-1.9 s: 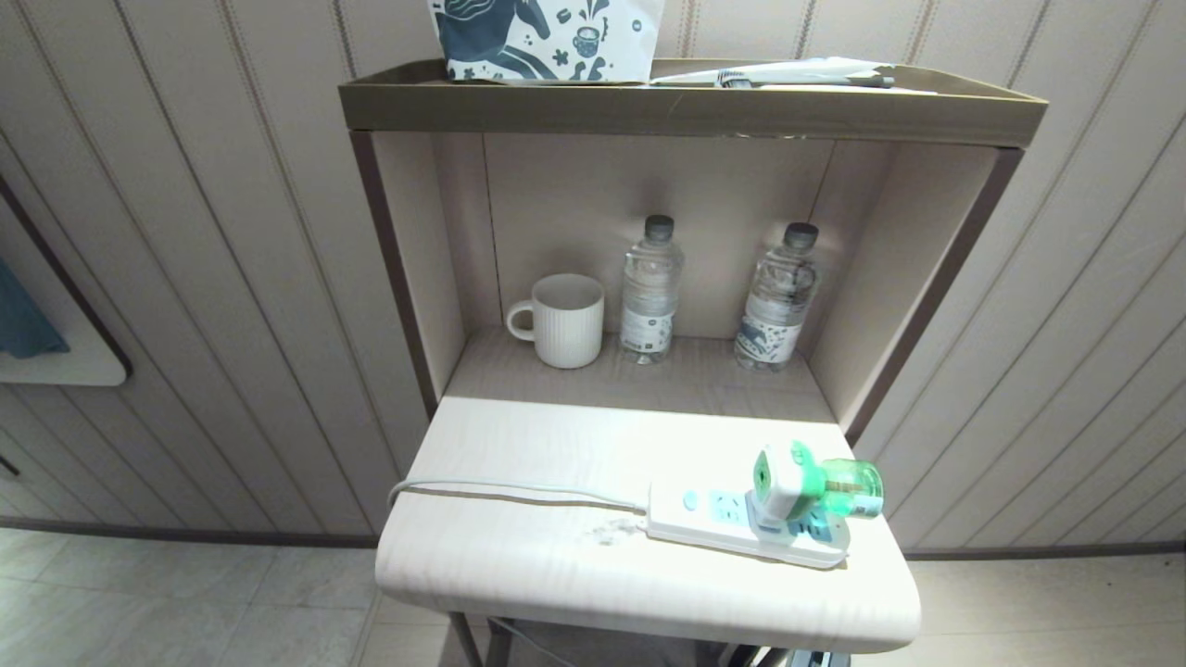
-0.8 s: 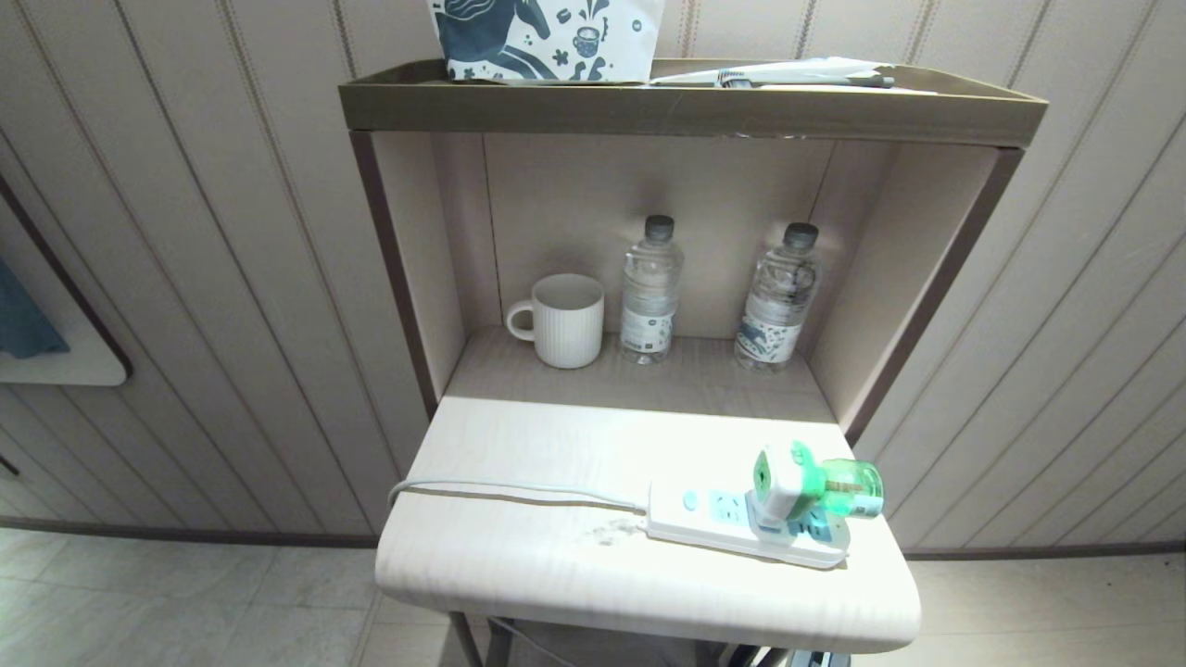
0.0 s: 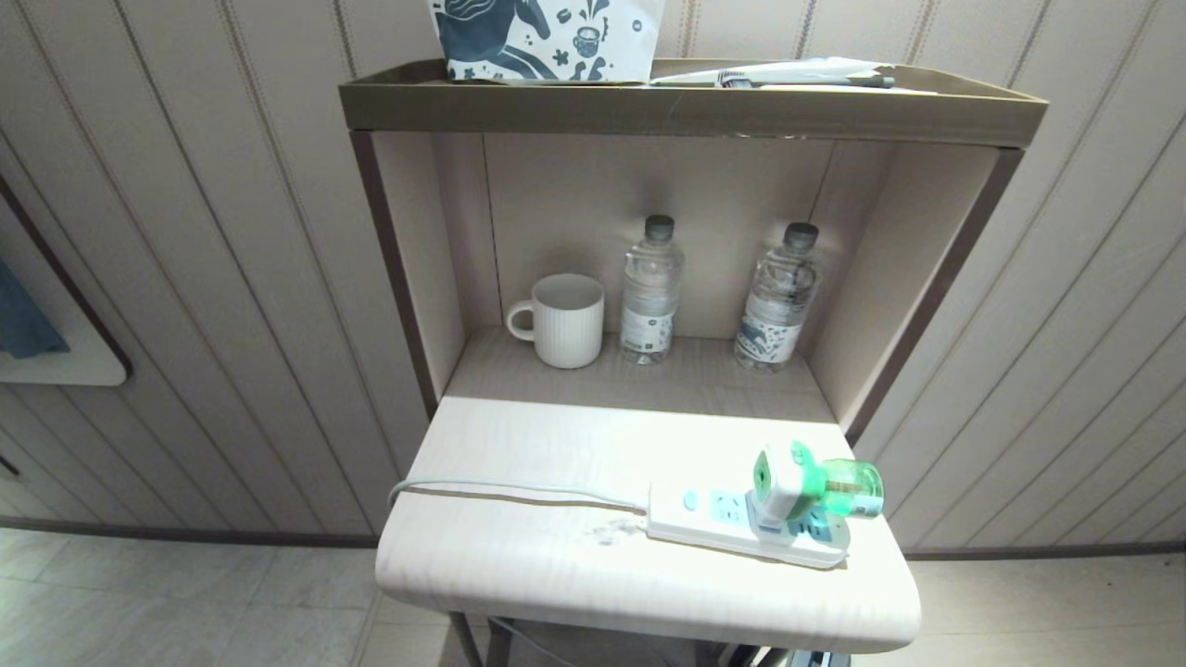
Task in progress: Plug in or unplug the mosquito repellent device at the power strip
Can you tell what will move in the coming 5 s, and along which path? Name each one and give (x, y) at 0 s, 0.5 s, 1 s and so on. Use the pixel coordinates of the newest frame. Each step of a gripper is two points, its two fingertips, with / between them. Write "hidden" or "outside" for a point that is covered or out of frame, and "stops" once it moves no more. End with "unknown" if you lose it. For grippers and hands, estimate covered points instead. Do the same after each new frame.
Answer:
right gripper: outside outside outside outside (771, 345)/(775, 333) (821, 400)/(823, 372) (843, 453)/(842, 404) (823, 502)/(817, 429) (804, 529)/(796, 452) (790, 535)/(786, 469) (779, 524)/(779, 473)

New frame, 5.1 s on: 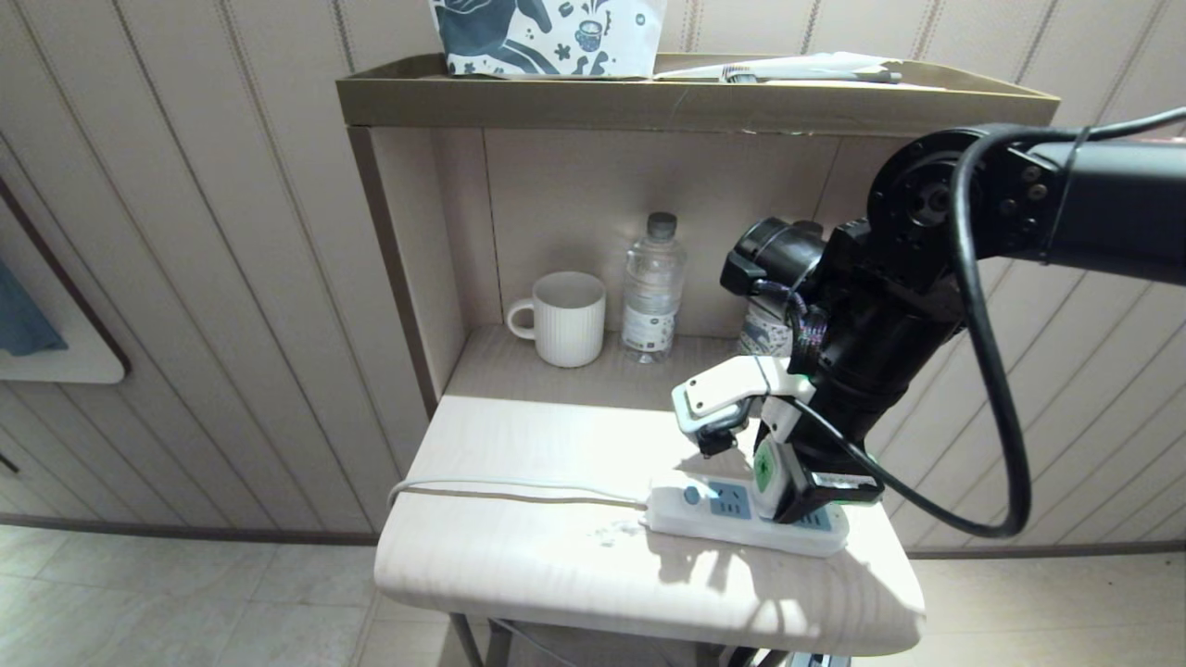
left gripper: outside outside outside (315, 417)/(322, 424) (462, 438)/(471, 444) (579, 466)/(588, 470) (617, 481)/(626, 485) (655, 495)/(664, 499) (672, 506)/(682, 509) stops
right gripper: (776, 519)/(776, 472) (780, 525)/(780, 476) (784, 528)/(784, 480) (782, 525)/(782, 477) (781, 523)/(781, 475) (780, 522)/(780, 474) (780, 522)/(780, 474) (780, 522)/(780, 474) (776, 515)/(776, 468) (769, 510)/(769, 462) (762, 500)/(762, 453)

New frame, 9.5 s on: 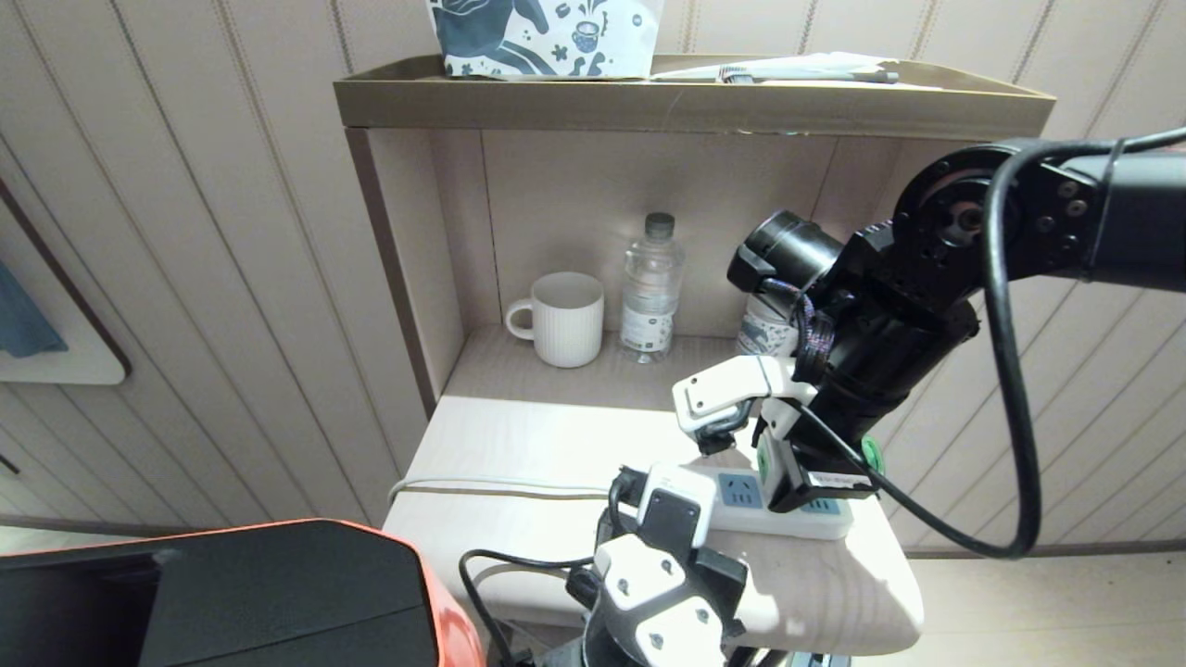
green and white mosquito repellent device: (817, 463) (812, 459) (808, 456) (808, 454) (810, 451) (824, 426) (846, 415) (870, 405) (893, 395) (917, 398) (905, 373)
white power strip: (752, 502) (748, 497) (745, 493) (743, 491) (741, 491) (741, 488) (734, 487) (727, 486) stops
left gripper: (680, 500)/(689, 504) (687, 500)/(696, 504) (695, 499)/(705, 503) (712, 490)/(722, 493) (719, 489)/(728, 492) (717, 484)/(727, 488) (585, 432)/(595, 437) (444, 376)/(454, 383) (302, 321)/(313, 330) outside outside
right gripper: (771, 510)/(771, 463) (766, 504)/(766, 457) (762, 498)/(762, 452) (762, 498)/(762, 452) (763, 496)/(763, 449) (772, 476)/(772, 429) (787, 458)/(789, 404) (802, 440)/(807, 379) (817, 422)/(825, 354) (836, 405)/(848, 351) (831, 349)/(861, 322)

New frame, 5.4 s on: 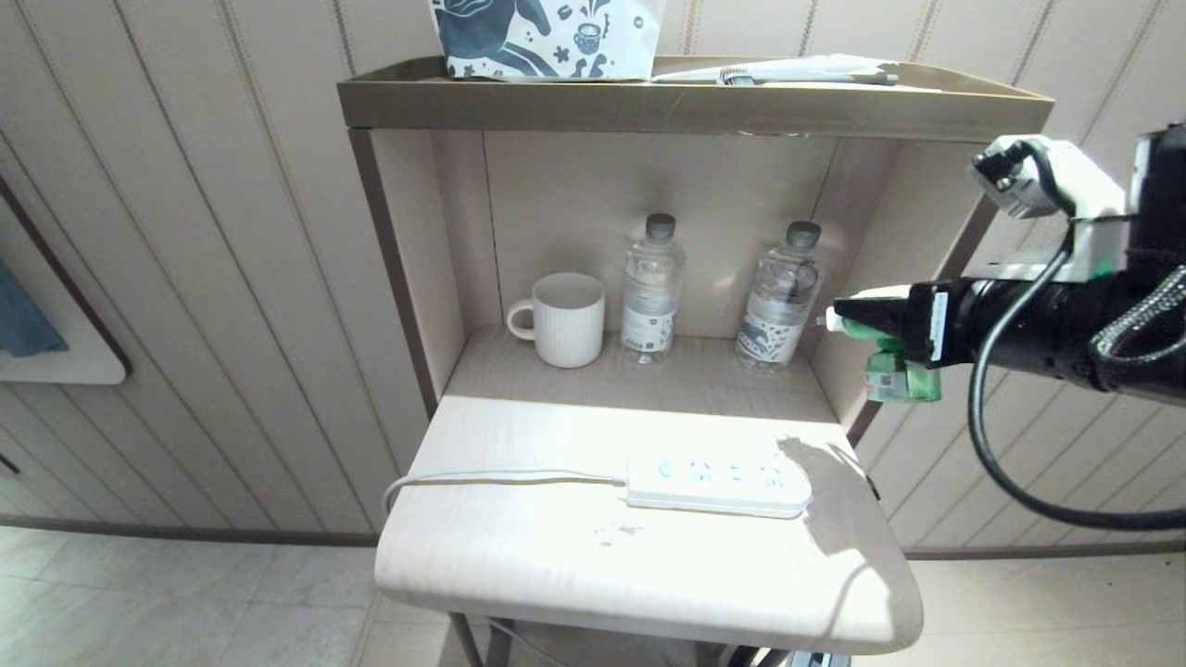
green and white mosquito repellent device: (891, 343) (882, 370) (875, 394) (875, 405) (886, 421) (881, 404) (864, 382) (843, 396) (844, 395) (846, 391) (840, 400)
right gripper: (832, 306)/(871, 295) (824, 329)/(875, 318) (817, 350)/(879, 341) (816, 362)/(883, 352) (825, 374)/(893, 361) (828, 358)/(892, 349) (819, 332)/(878, 328) (801, 349)/(860, 345) (801, 349)/(861, 343) (805, 343)/(864, 338) (802, 355)/(860, 351)

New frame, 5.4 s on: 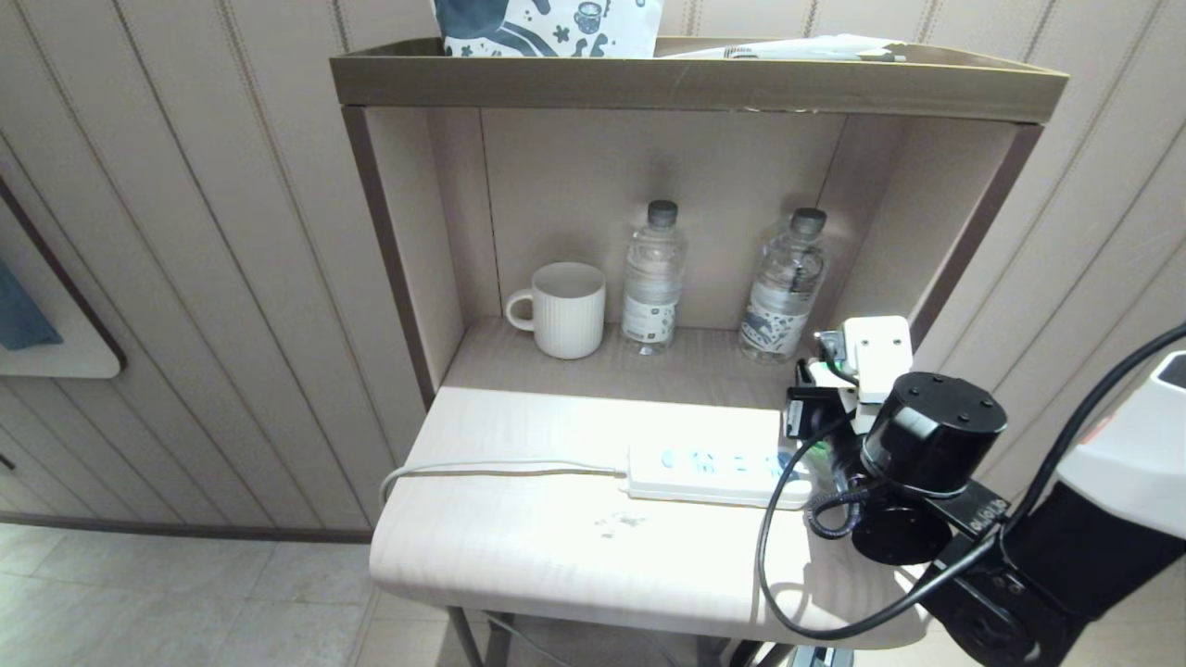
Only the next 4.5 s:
right gripper: (799, 365)/(856, 361) (795, 368)/(859, 364) (786, 367)/(869, 363) (799, 384)/(899, 375) (839, 395)/(947, 382) (865, 391)/(977, 378) outside outside outside outside

